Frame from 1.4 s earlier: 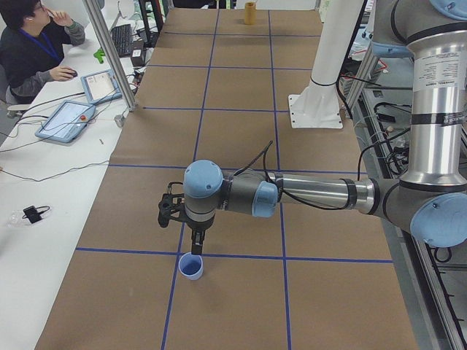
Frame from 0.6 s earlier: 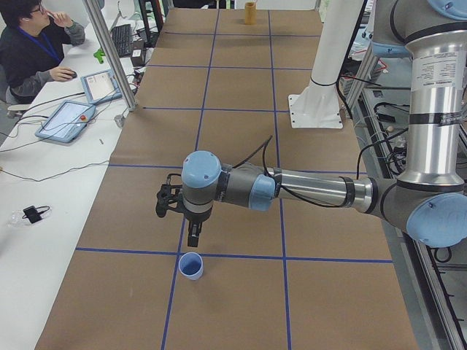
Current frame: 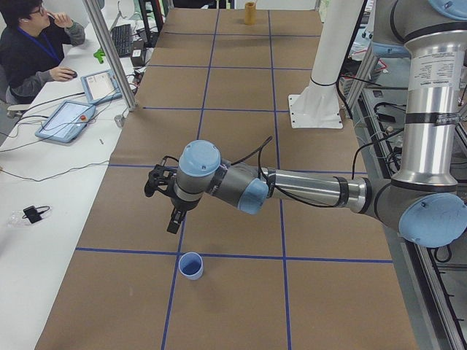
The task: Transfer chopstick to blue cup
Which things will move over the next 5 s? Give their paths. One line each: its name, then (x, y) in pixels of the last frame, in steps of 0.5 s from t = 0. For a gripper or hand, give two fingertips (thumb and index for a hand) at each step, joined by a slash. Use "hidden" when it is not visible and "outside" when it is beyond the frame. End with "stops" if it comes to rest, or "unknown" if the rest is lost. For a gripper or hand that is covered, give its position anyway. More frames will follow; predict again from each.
blue cup: (191, 266) (191, 266) (191, 266) (191, 266) (191, 266) (191, 266) (191, 267) (191, 267) (191, 235) (191, 199) (198, 169)
robot's left gripper: (173, 228)/(183, 203) (168, 223)/(181, 199) (177, 245)/(189, 221) (183, 266)/(193, 241) (189, 267)/(199, 244) (189, 265)/(199, 244) (188, 261)/(196, 245) (195, 257)/(196, 256) (196, 241)/(196, 240) (192, 197)/(193, 196) (199, 144)/(199, 143)

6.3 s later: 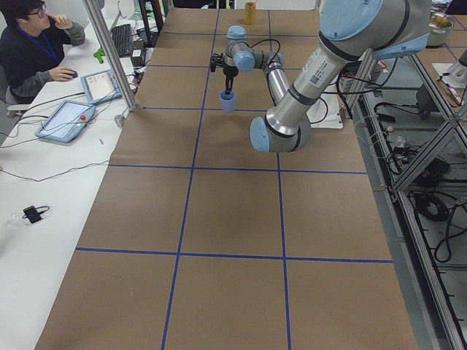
hand on the right: (53, 20)/(46, 14) (54, 20)/(47, 14) (54, 20)/(47, 14) (54, 20)/(47, 14) (54, 20)/(47, 14) (54, 20)/(47, 14) (54, 20)/(47, 14) (54, 20)/(47, 14) (54, 20)/(47, 14) (54, 20)/(47, 14) (59, 26)/(54, 22)
robot's left gripper: (228, 95)/(228, 95) (232, 96)/(232, 95) (233, 97)/(233, 96) (234, 97)/(235, 86) (232, 82)/(234, 70) (201, 101)/(208, 90) (175, 134)/(187, 122) (166, 199)/(177, 181) (182, 242)/(192, 221) (188, 250)/(198, 228) (192, 255)/(202, 232)
robot's right gripper: (231, 8)/(231, 1) (231, 8)/(231, 2) (232, 8)/(231, 2) (232, 8)/(231, 2) (232, 8)/(232, 1) (241, 3)/outside (256, 1)/outside (261, 1)/outside outside (262, 1)/outside outside

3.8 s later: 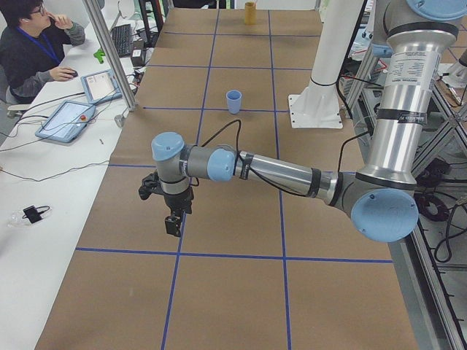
hand on the left: (69, 68)/(76, 72) (69, 68)/(76, 72) (69, 68)/(76, 72) (69, 68)/(75, 72) (67, 68)/(73, 73) (62, 70)/(67, 76) (57, 72)/(61, 78) stops
hand on the right: (54, 20)/(47, 14) (54, 20)/(47, 14) (54, 21)/(48, 14) (68, 38)/(69, 37) (78, 50)/(84, 54) (80, 52)/(86, 56) (82, 53)/(88, 58) (82, 53)/(87, 57) stops
robot's left gripper: (177, 234)/(188, 213) (186, 248)/(196, 226) (191, 254)/(201, 231) (193, 256)/(203, 233) (193, 255)/(203, 233) (193, 256)/(203, 234) (193, 256)/(203, 233) (193, 255)/(203, 233) (192, 256)/(203, 234) (192, 256)/(202, 233) (198, 252)/(207, 228)
robot's right gripper: (259, 0)/outside (261, 0)/outside (262, 0)/outside outside outside outside outside outside outside outside outside

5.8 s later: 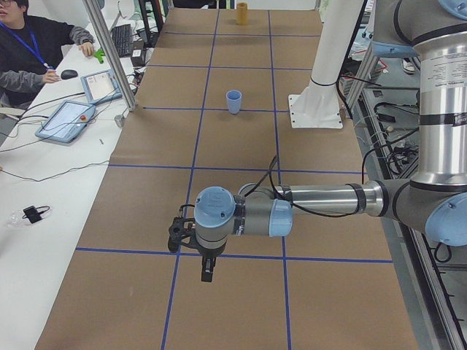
pink chopstick: hidden hidden (211, 11) (217, 24) (225, 40) (231, 52) (234, 61) (237, 69) (237, 74) (238, 78) (237, 80)
hand on the left: (55, 70)/(59, 77) (55, 70)/(59, 77) (55, 70)/(59, 77) (55, 70)/(59, 77) (55, 71)/(60, 77) (55, 71)/(61, 77) (55, 71)/(61, 77) (54, 69)/(60, 75) (46, 60)/(55, 64) (39, 50)/(51, 54) (46, 41)/(54, 47)
hand on the right: (80, 50)/(87, 56) (80, 50)/(87, 56) (80, 50)/(87, 56) (79, 50)/(87, 56) (79, 50)/(87, 56) (79, 50)/(87, 56) (78, 50)/(86, 56) (76, 50)/(82, 57) (61, 54)/(63, 61) (47, 58)/(43, 65) (48, 59)/(47, 67)
robot's left gripper: (207, 274)/(212, 245) (209, 276)/(213, 247) (210, 277)/(213, 247) (214, 279)/(218, 249) (219, 281)/(221, 251) (220, 282)/(223, 253) (224, 285)/(226, 255) stops
robot's right gripper: outside outside outside (225, 12)/(224, 11) (231, 26)/(229, 26) (238, 40)/(236, 40) (242, 48)/(240, 48) (242, 54)/(241, 54) (243, 59)/(241, 59) (243, 65)/(241, 65) (242, 68)/(241, 67)

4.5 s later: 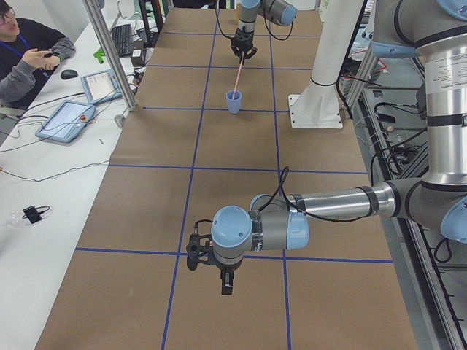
pink chopstick: (238, 79) (237, 80) (237, 83) (236, 88) stops
hand on the left: (38, 50)/(50, 52) (47, 40)/(55, 46) (53, 37)/(58, 45) (53, 50)/(58, 56) (57, 54)/(61, 60) (61, 57)/(65, 62) stops
hand on the right: (45, 58)/(42, 66) (48, 59)/(47, 67) (52, 59)/(52, 67) (56, 56)/(53, 65) (60, 56)/(57, 65) (63, 56)/(61, 66) stops
robot's left gripper: (226, 286)/(227, 256) (226, 286)/(228, 256) (226, 286)/(227, 256) (225, 285)/(227, 255) (225, 284)/(226, 255) (224, 283)/(226, 253) (223, 281)/(225, 252) (221, 277)/(223, 248) (220, 276)/(223, 247) (223, 278)/(226, 249) (226, 277)/(229, 247)
robot's right gripper: (243, 65)/(241, 65) (242, 68)/(241, 67) (241, 70)/(239, 70) (245, 71)/(234, 67) (243, 65)/(227, 59) (224, 46)/(210, 39) (209, 23)/(198, 15) (218, 4)/outside outside outside outside

